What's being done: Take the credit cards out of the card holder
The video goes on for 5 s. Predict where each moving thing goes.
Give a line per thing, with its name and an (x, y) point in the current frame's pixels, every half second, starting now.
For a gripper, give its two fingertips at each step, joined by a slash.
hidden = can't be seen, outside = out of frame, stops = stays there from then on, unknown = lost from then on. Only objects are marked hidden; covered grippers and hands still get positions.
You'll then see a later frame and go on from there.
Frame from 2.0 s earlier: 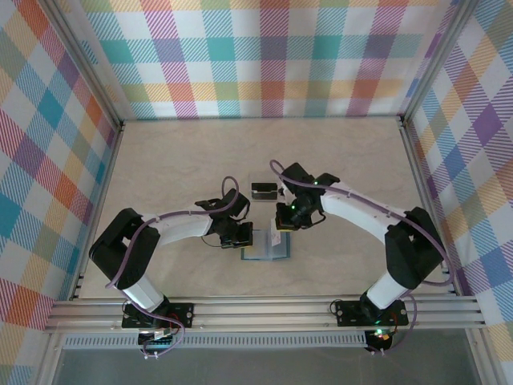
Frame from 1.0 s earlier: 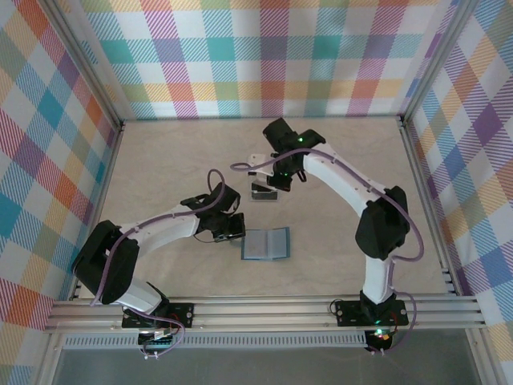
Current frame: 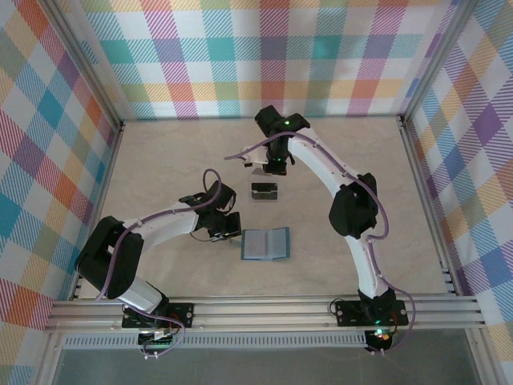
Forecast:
robot's left gripper: (237, 234)/(238, 233) (238, 234)/(239, 234) (238, 235)/(238, 235) (237, 236)/(238, 236) (237, 236)/(238, 235) (236, 237)/(237, 237) (239, 233)/(239, 233) (239, 240)/(239, 240) (240, 244)/(240, 244) stops
robot's right gripper: (269, 170)/(269, 170) (266, 177)/(265, 177) (265, 175)/(265, 175) (267, 171)/(267, 171) (267, 170)/(268, 169) (266, 166)/(267, 159) (264, 172)/(270, 163) (267, 185)/(274, 183) (262, 201)/(267, 202) (254, 232)/(259, 232) (248, 239)/(250, 239)

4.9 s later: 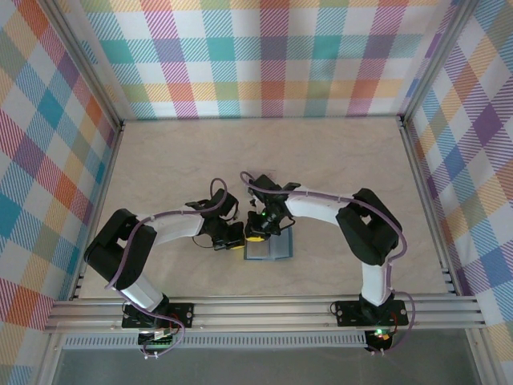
robot's right gripper: (248, 238)/(251, 239) (249, 241)/(254, 242) (261, 242)/(276, 240) (279, 243)/(297, 238) (282, 246)/(292, 244) (277, 242)/(289, 239) (260, 240)/(265, 240) (260, 244)/(264, 244) (260, 244)/(264, 244) (260, 242)/(265, 242) (262, 242)/(269, 243)

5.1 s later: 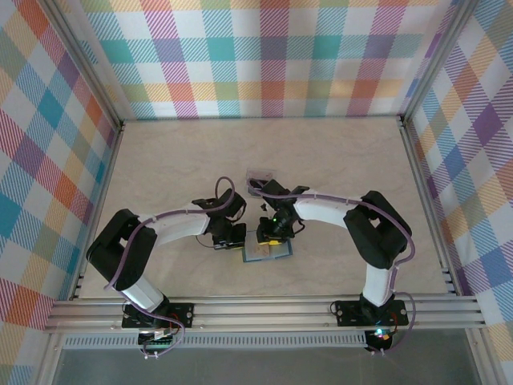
pale pink credit card: (258, 245) (260, 245) (262, 244) (265, 244) (268, 243) (271, 238) (274, 221) (277, 205) (275, 191) (265, 177) (262, 174)
robot's left gripper: (240, 246)/(241, 246) (249, 242)/(249, 242) (252, 246)/(252, 246) (252, 246)/(252, 246) (252, 246)/(252, 246) (248, 245)/(248, 245) (242, 232)/(242, 232) (238, 230)/(239, 230) (235, 234)/(235, 234) stops
robot's right gripper: (262, 242)/(269, 242) (264, 236)/(271, 237) (265, 240)/(271, 241) (264, 241)/(268, 242) (268, 239)/(268, 239) (279, 238)/(280, 238) (282, 224)/(282, 224) (280, 202)/(280, 202) (278, 190)/(279, 190) (268, 171)/(268, 171) (265, 172)/(265, 172)

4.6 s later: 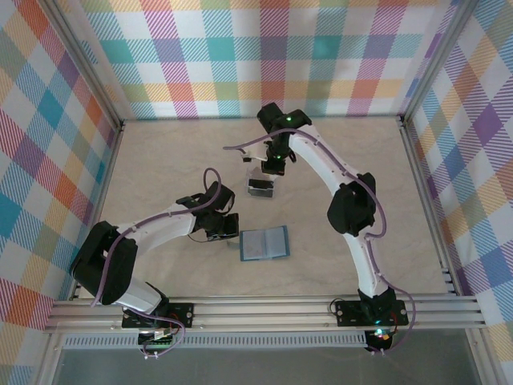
robot's left gripper: (235, 233)/(235, 233) (234, 235)/(234, 235) (233, 235)/(233, 235) (233, 235)/(233, 235) (233, 235)/(234, 235) (233, 236)/(234, 235) (233, 236)/(234, 236) (236, 238)/(236, 238) (238, 236)/(238, 236) (238, 240)/(238, 240) (235, 248)/(236, 248)
robot's right gripper: (267, 171)/(267, 171) (264, 172)/(264, 171) (263, 171)/(263, 171) (263, 170)/(263, 170) (263, 163)/(263, 163) (264, 171)/(264, 170) (263, 170)/(263, 166) (260, 169)/(263, 163) (263, 182)/(267, 181) (259, 211)/(262, 211) (253, 222)/(257, 223)

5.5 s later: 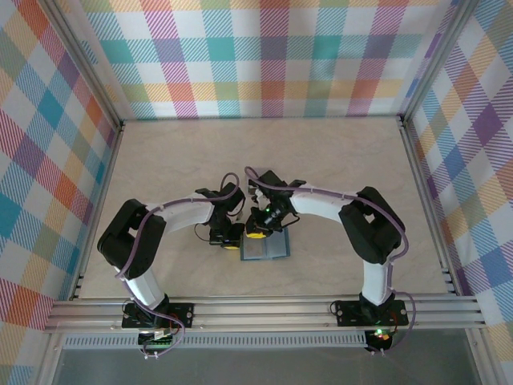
robot's left gripper: (236, 247)/(236, 247) (236, 248)/(236, 248) (236, 248)/(236, 248) (237, 248)/(237, 248) (237, 248)/(237, 248) (237, 248)/(237, 248) (237, 248)/(237, 248) (237, 248)/(237, 248) (237, 248)/(237, 248) (237, 247)/(238, 247) (247, 238)/(247, 238)
robot's right gripper: (248, 235)/(251, 236) (246, 243)/(250, 244) (253, 242)/(264, 242) (264, 241)/(280, 239) (270, 238)/(287, 236) (286, 239)/(303, 238) (279, 231)/(286, 231) (257, 234)/(261, 235) (268, 240)/(273, 241) (274, 242)/(276, 242) (267, 236)/(271, 237)

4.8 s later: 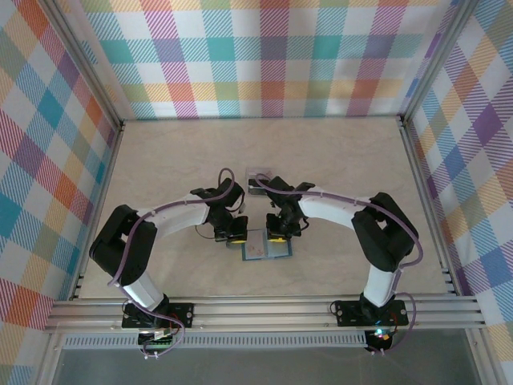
robot's right gripper: (272, 239)/(275, 239) (257, 236)/(261, 237) (258, 240)/(262, 241) (259, 240)/(266, 241) (259, 237)/(268, 239) (257, 238)/(266, 240) (257, 239)/(266, 241) (260, 240)/(268, 242) (262, 240)/(269, 242) (262, 241)/(266, 242) (261, 239)/(262, 240)

